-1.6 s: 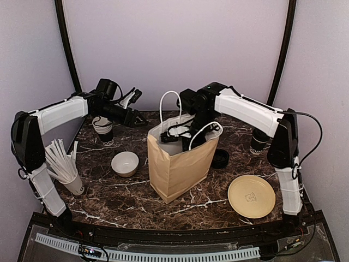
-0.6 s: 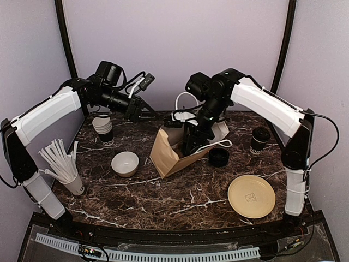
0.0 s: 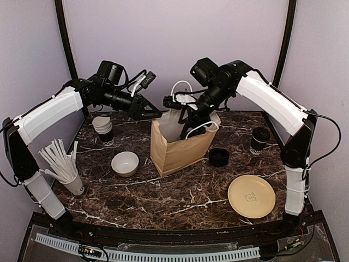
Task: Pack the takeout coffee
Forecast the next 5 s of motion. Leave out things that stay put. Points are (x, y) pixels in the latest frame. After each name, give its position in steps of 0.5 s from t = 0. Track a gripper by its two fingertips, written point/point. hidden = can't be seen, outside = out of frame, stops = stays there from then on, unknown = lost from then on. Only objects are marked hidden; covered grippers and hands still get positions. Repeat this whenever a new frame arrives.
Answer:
black lidded coffee cup: (260, 140) (260, 140) (260, 140) (260, 140) (260, 140) (258, 137) (243, 145) (210, 179) (178, 188) (159, 194) (159, 194)
robot's left gripper: (157, 111)/(161, 116) (162, 109)/(168, 113) (159, 100)/(168, 106) (155, 92)/(165, 99) (151, 88)/(162, 96) (151, 92)/(162, 99) (144, 91)/(156, 98) (127, 90)/(141, 97) (117, 100)/(132, 108) (114, 108)/(128, 116) (136, 160)/(142, 177)
robot's right gripper: (182, 137)/(181, 123) (188, 122)/(187, 107) (232, 102)/(237, 88) (257, 126)/(266, 117) (258, 136)/(268, 127) (259, 136)/(266, 129) (244, 140)/(246, 127) (218, 180)/(211, 163) (167, 199)/(160, 182) (166, 200)/(156, 176) (200, 150)/(192, 123)

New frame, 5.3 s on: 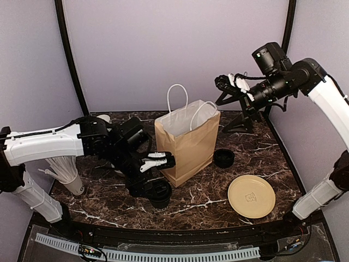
brown paper bag: (187, 142) (187, 142) (187, 142) (187, 142) (187, 142) (187, 142) (186, 144) (185, 147) (181, 149) (176, 149) (174, 149)
black lidded coffee cup: (159, 194) (159, 194) (159, 193) (158, 191) (153, 181) (146, 180) (142, 162) (142, 129) (155, 120) (158, 127) (157, 129)
robot's left gripper: (151, 177)/(155, 196) (160, 179)/(162, 199) (159, 180)/(161, 198) (157, 176)/(159, 194) (146, 164)/(150, 183) (139, 164)/(144, 183) (135, 159)/(140, 179) (111, 98)/(120, 118) (145, 110)/(153, 132) (147, 113)/(155, 134) (146, 114)/(154, 135)
robot's right gripper: (223, 131)/(217, 104) (225, 133)/(221, 108) (226, 132)/(222, 107) (225, 93)/(228, 71) (199, 103)/(204, 87) (183, 111)/(185, 96) (184, 111)/(184, 110) (184, 121)/(184, 121) (184, 120)/(185, 116) (183, 115)/(184, 112) (179, 109)/(179, 109)

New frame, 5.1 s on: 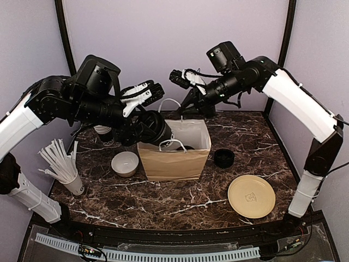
brown paper bag: (174, 150) (177, 168) (175, 173) (171, 180) (167, 181) (165, 180) (163, 180) stops
black lidded coffee cup: (156, 129) (161, 152) (157, 163) (156, 170) (159, 174) hidden hidden hidden hidden hidden hidden
black lidded coffee cup: (185, 156) (186, 177) (185, 179) (181, 184) (179, 184) stops
robot's left gripper: (146, 114)/(154, 135) (155, 138)/(160, 162) (151, 146)/(155, 171) (147, 154)/(151, 179) (152, 156)/(155, 181) (149, 153)/(154, 177) (151, 157)/(153, 180) (151, 160)/(152, 182) (153, 157)/(155, 179) stops
robot's right gripper: (179, 113)/(179, 112) (183, 129)/(183, 129) (190, 153)/(182, 142) (215, 185)/(208, 166) (206, 180)/(207, 162) (206, 166)/(208, 150) (206, 175)/(207, 157) (206, 176)/(205, 157) (206, 176)/(205, 158) (205, 158)/(204, 142) (182, 143)/(188, 134)

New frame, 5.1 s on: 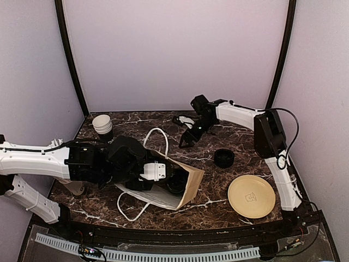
brown paper bag: (161, 180) (160, 183) (160, 184) (160, 184) (158, 183) (157, 182) (158, 180) (162, 176) (171, 170) (177, 166) (177, 165)
black lidded coffee cup: hidden hidden hidden hidden hidden hidden hidden hidden (166, 172) (170, 166) (170, 166)
black lidded coffee cup: (178, 182) (176, 185) (175, 186) (175, 187) (174, 187) (174, 186) (176, 185) (180, 183) (186, 179) hidden hidden
robot's left gripper: (153, 158)/(154, 179) (151, 161)/(152, 181) (152, 160)/(153, 181) (153, 161)/(153, 181) (150, 160)/(149, 182) (153, 162)/(152, 184) (155, 162)/(154, 183) (158, 162)/(157, 183) (165, 159)/(166, 178) (171, 155)/(175, 170) (167, 156)/(173, 171)
robot's right gripper: (180, 148)/(186, 139) (169, 161)/(174, 153) (168, 165)/(170, 158) (168, 166)/(169, 159) (167, 168)/(169, 160) (168, 169)/(169, 162) (169, 170)/(168, 162) (173, 168)/(172, 160) (201, 138)/(202, 129) (215, 138)/(216, 129) (216, 139)/(218, 130)

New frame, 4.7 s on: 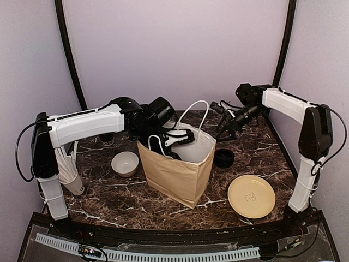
brown paper bag: (177, 165) (177, 165) (173, 165) (168, 168) (167, 168) (164, 167) stops
black lidded coffee cup: (171, 166) (170, 166) hidden hidden hidden (158, 168) stops
white wrapped straw: (74, 164) (74, 164) (74, 164) (74, 164) (74, 164) (74, 164) (74, 164) (74, 164) (74, 164) (74, 164) (71, 152)
robot's left gripper: (170, 156)/(174, 171) (167, 155)/(173, 170) (164, 155)/(172, 172) (160, 149)/(170, 168) (164, 131)/(175, 151) (161, 114)/(172, 134) (124, 79)/(143, 95) (81, 126)/(92, 128) (73, 142)/(84, 144) (77, 141)/(80, 142) (74, 124)/(74, 124)
robot's right gripper: (216, 140)/(217, 131) (216, 139)/(218, 129) (216, 135)/(218, 126) (216, 137)/(217, 128) (216, 136)/(218, 128) (217, 134)/(219, 126) (227, 125)/(234, 114) (224, 131)/(232, 122) (222, 134)/(228, 125) (222, 135)/(228, 126) (221, 137)/(227, 128)

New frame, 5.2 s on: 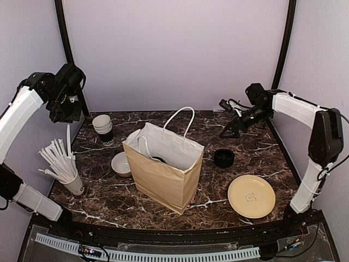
white wrapped straw: (69, 146) (76, 117) (103, 124) (128, 139) (154, 155) (159, 156) stops
white wrapped straw: (67, 163) (67, 163) (67, 163) (67, 163) (67, 163) (67, 163) (67, 163) (67, 163) (65, 156) (64, 149) (73, 110)
robot's left gripper: (71, 119)/(71, 119) (70, 85)/(70, 85) (102, 52)/(102, 52) (145, 87)/(145, 87) (140, 113)/(157, 108) (70, 111)/(87, 109) (54, 137)/(65, 135) (51, 139)/(61, 138) (57, 141)/(60, 141) (56, 127)/(57, 127) (64, 85)/(65, 85)
robot's right gripper: (221, 137)/(226, 129) (221, 135)/(226, 127) (221, 136)/(226, 127) (221, 138)/(227, 130) (222, 138)/(227, 130) (222, 139)/(226, 130) (221, 141)/(225, 132) stops

